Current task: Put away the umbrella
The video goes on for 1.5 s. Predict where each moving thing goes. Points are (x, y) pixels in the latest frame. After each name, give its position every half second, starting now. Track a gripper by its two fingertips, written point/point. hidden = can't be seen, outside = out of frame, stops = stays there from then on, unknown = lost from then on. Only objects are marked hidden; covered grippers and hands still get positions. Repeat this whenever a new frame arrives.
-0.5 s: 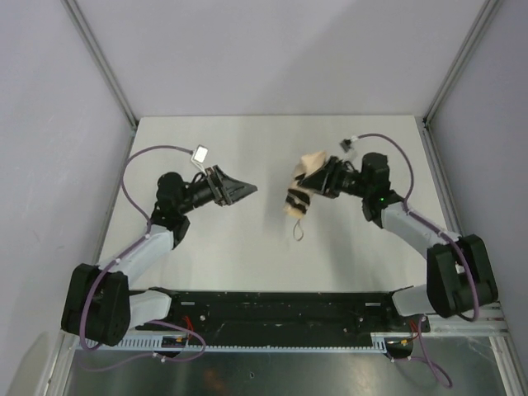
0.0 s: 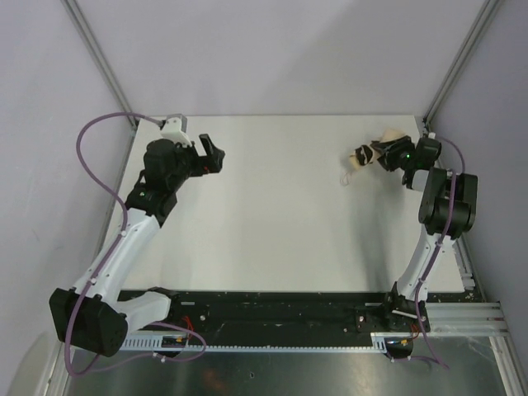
robot's left gripper: (195, 155)/(223, 152) (184, 159)/(214, 157) (185, 160)/(214, 159) (210, 167)/(238, 175)
robot's right gripper: (372, 144)/(374, 152) (379, 134)/(381, 143) (387, 138)/(396, 158) (357, 164)/(385, 172)

